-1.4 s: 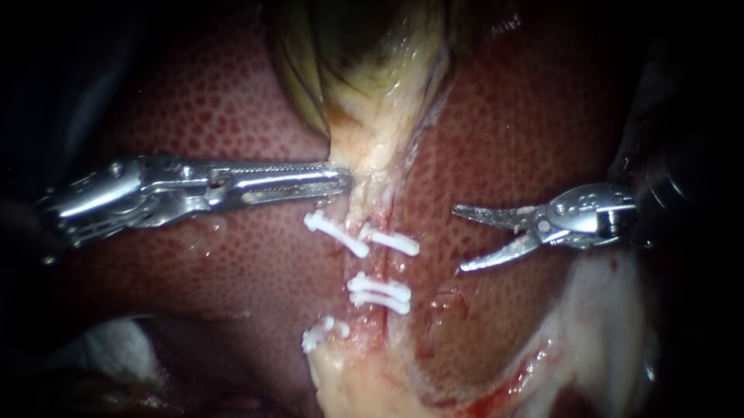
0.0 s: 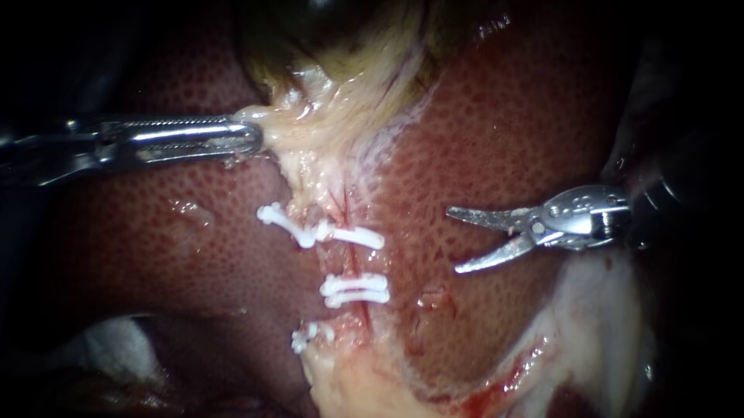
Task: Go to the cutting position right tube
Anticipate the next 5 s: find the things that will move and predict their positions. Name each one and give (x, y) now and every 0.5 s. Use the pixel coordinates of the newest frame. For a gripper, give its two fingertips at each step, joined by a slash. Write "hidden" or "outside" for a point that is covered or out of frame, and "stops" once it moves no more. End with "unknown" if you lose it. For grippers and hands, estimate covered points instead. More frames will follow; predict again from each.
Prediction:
right gripper: (446, 211)/(456, 271) (402, 225)/(402, 279) (359, 245)/(356, 291) (345, 250)/(339, 300) (332, 260)/(334, 306) (320, 262)/(321, 307) (310, 259)/(310, 303) (299, 256)/(302, 299) (292, 254)/(297, 294) (296, 260)/(298, 281) (301, 266)/(299, 268)

